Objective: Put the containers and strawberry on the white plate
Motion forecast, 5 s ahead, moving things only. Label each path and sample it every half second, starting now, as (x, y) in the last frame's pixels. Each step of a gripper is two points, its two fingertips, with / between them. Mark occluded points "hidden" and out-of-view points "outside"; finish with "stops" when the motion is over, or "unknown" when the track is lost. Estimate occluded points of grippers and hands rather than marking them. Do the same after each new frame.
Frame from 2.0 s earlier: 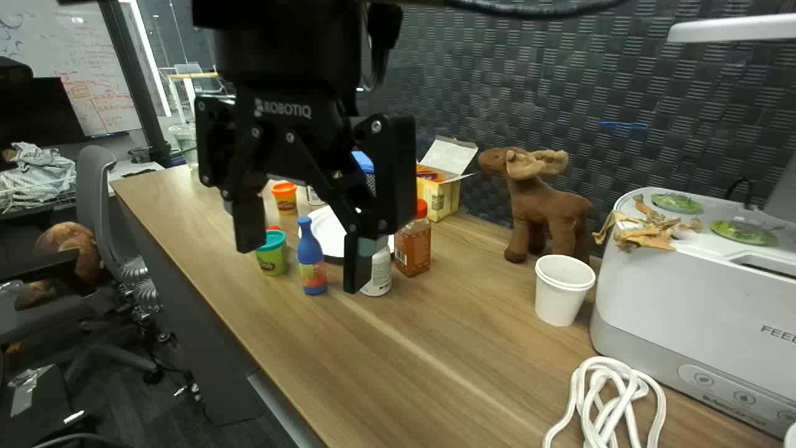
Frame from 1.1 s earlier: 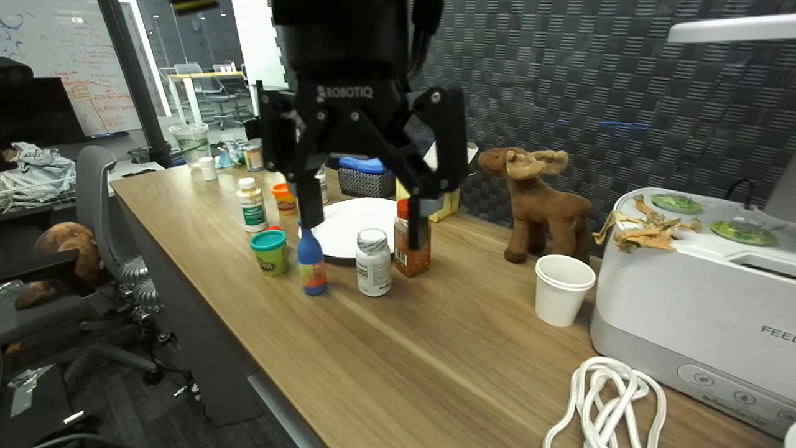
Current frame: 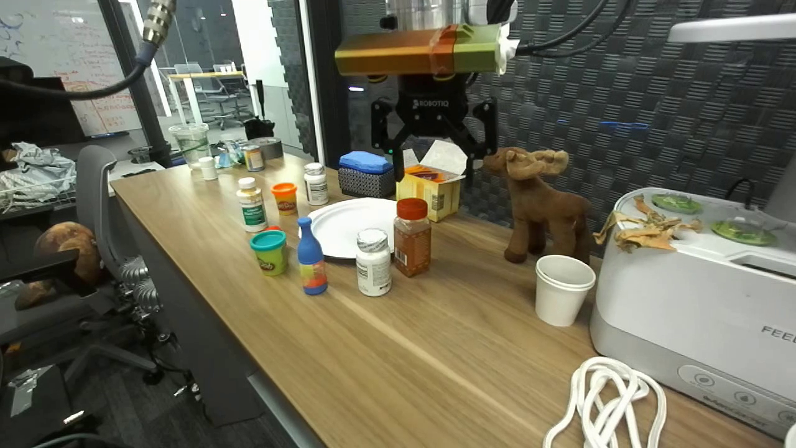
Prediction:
spice jar with red lid: (412, 238) (412, 238) (413, 237) (419, 234) (433, 202) (406, 186) (394, 191) (383, 197) stops
gripper: (468, 187)/(402, 182) (452, 220)/(391, 210) (437, 226)/(386, 217) (435, 221)/(404, 217) (449, 178)/(418, 180) (418, 173)/(391, 173) (401, 184)/(377, 183) (402, 182)/(369, 180) (428, 160)/(378, 160) (478, 172)/(416, 171) (451, 221)/(392, 209)

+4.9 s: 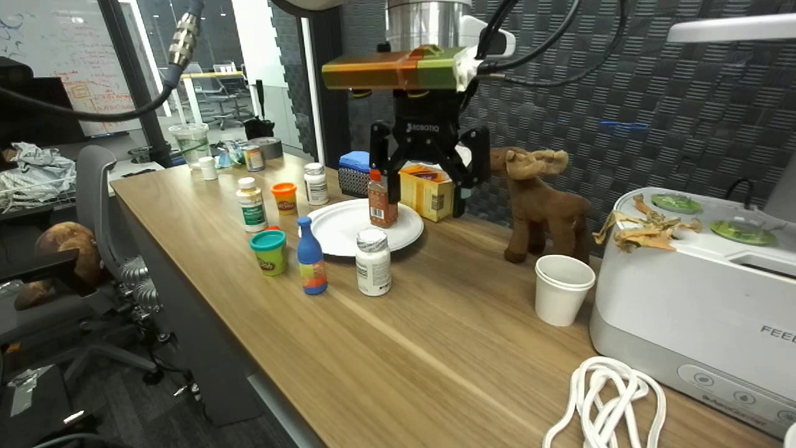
white pill bottle: (373, 263) (373, 263) (373, 263) (377, 262) (384, 250) (395, 222) (397, 193) (370, 202) (377, 210) (387, 212) (391, 213)
gripper: (458, 216)/(397, 205) (411, 248)/(361, 227) (390, 261)/(346, 236) (374, 263)/(350, 248) (382, 259)/(363, 250) (393, 235)/(372, 229) (398, 190)/(376, 185) (375, 204)/(355, 197) (385, 209)/(364, 203) (397, 211)/(375, 208) (403, 209)/(382, 207)

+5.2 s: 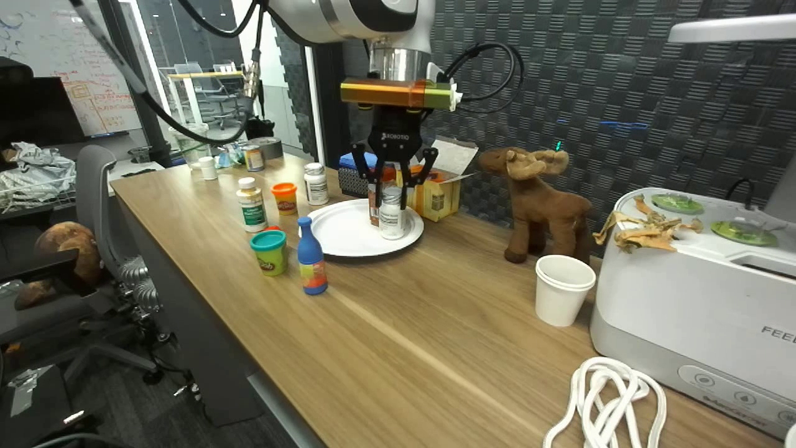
gripper: (403, 210)/(381, 208) (426, 192)/(378, 196) (408, 142)/(358, 150) (364, 134)/(318, 136) (368, 135)/(322, 137) (348, 133)/(305, 137) (331, 144)/(296, 149) (334, 171)/(299, 172) (335, 170)/(303, 170) (323, 168)/(307, 167) (323, 158)/(309, 157)

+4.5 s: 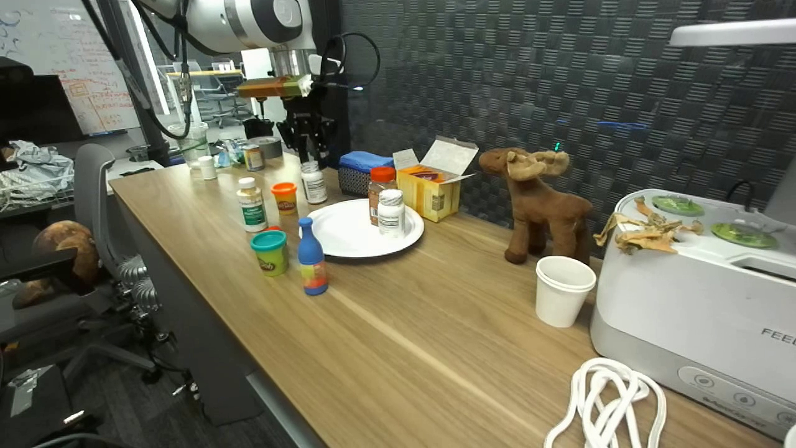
white pill bottle: (391, 214) (391, 214) (391, 214) (391, 214) (391, 215) (390, 215) (379, 211) (368, 208) (364, 208) stops
white pill bottle with dark-striped label: (313, 183) (321, 179) (329, 175) (337, 173) (351, 180) (364, 187) (366, 189) (366, 192) (360, 192) (354, 192) (352, 192)
white plate: (363, 228) (363, 228) (363, 228) (363, 228) (363, 228) (363, 227) (355, 221) (347, 215) stops
gripper: (323, 168)/(308, 168) (323, 159)/(308, 158) (335, 142)/(321, 143) (348, 161)/(335, 162) (367, 170)/(354, 170) (376, 169)/(363, 169) (382, 177)/(368, 175) (379, 176)/(364, 174) (365, 176)/(350, 174) (362, 176)/(336, 173) (346, 149)/(315, 152)

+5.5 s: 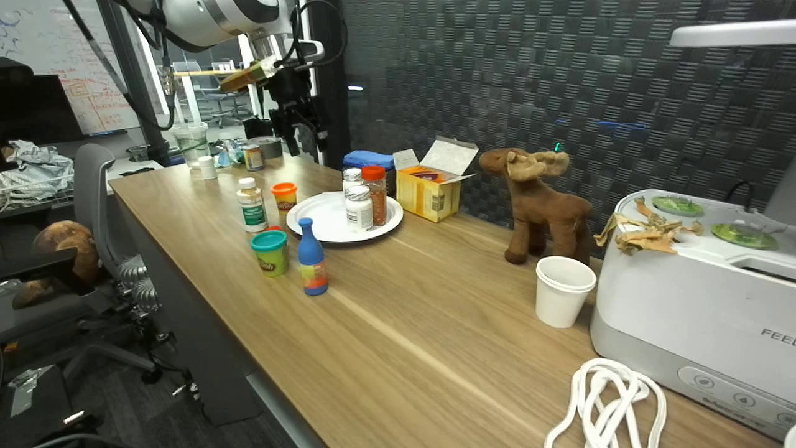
Play-Doh tub with orange lid: (285, 197) (285, 197) (285, 197) (285, 197) (284, 196) (283, 192) (286, 185) (300, 181) (324, 191) (327, 196) (323, 198)
gripper: (324, 150)/(298, 155) (313, 168)/(288, 170) (305, 173)/(281, 171) (307, 186)/(284, 183) (304, 193)/(282, 188) (295, 197)/(283, 193) (296, 177)/(285, 175) (312, 178)/(301, 176) (341, 192)/(328, 190) (349, 199)/(333, 197) (336, 196)/(319, 194)

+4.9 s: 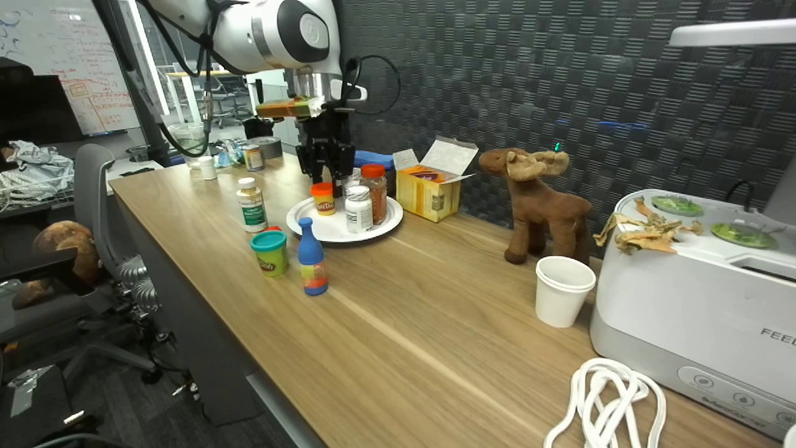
gripper: (338, 198)/(321, 196) (339, 193)/(312, 190) (338, 183)/(308, 182) (316, 168)/(290, 167) (293, 158)/(268, 157) (293, 155)/(270, 156) (272, 143)/(255, 144) (272, 172)/(254, 165) (260, 180)/(244, 170) (251, 186)/(235, 176) (259, 191)/(247, 182)

